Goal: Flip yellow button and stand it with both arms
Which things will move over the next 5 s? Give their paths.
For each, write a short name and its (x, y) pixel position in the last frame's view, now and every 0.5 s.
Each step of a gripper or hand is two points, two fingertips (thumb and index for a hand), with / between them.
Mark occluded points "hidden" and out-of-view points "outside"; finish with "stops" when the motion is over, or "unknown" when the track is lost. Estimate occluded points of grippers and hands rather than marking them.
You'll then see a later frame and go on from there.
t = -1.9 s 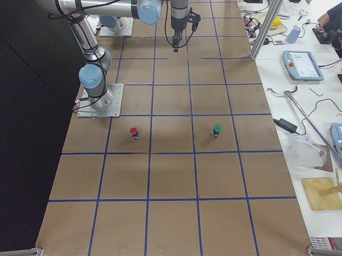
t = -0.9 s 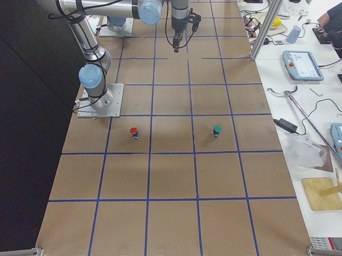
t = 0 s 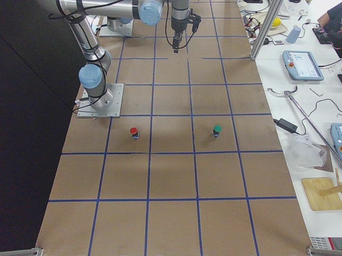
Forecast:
robot's left gripper: outside outside/(175, 2) (181, 1)/(175, 4) (180, 1)/(175, 4) (180, 1)/(177, 3) (181, 2)/(178, 3) (180, 10)/(178, 10) (183, 11)/(183, 9) outside outside outside
robot's right gripper: (179, 41)/(176, 52) (176, 41)/(172, 52) (173, 38)/(169, 49) (173, 35)/(169, 46) (173, 32)/(169, 44) (176, 32)/(172, 45) (178, 32)/(175, 44) (185, 29)/(179, 42) (200, 15)/(188, 26) (207, 0)/(191, 8) outside

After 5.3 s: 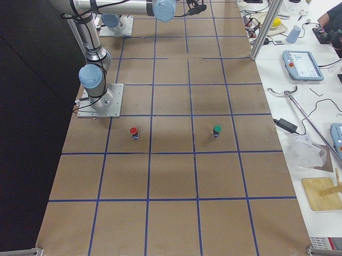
yellow push button: hidden hidden hidden hidden hidden hidden hidden (188, 46) (185, 68) (182, 91) (182, 111)
robot's left gripper: outside outside outside outside outside outside (184, 2)/outside (185, 4)/(185, 1) outside outside outside
robot's right gripper: outside outside outside outside outside outside (199, 12)/(192, 15) (192, 40)/(187, 45) (187, 66)/(187, 72) (183, 93)/(187, 98) (181, 113)/(187, 117)

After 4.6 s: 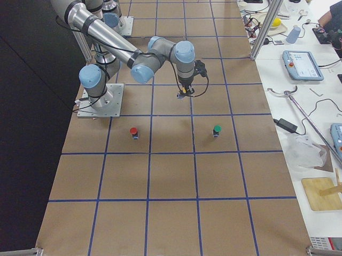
yellow push button: (182, 93) (182, 113) (182, 129) (183, 132) stops
human hand: outside outside (314, 13)/(310, 12) (305, 6)/(302, 4) (309, 5)/(306, 3) (303, 13)/(300, 11) (298, 19)/(294, 17) (300, 18)/(296, 17) (303, 18)/(299, 17) (307, 19)/(303, 19) (310, 20)/(306, 20)
robot's right gripper: (183, 95)/(187, 100) (181, 114)/(187, 118) (181, 123)/(187, 125) (178, 126)/(185, 128) (177, 123)/(189, 127) (174, 115)/(187, 123) (173, 101)/(181, 115) (177, 83)/(175, 97) (174, 62)/(167, 74) (172, 44)/(167, 55) (170, 39)/(166, 49)

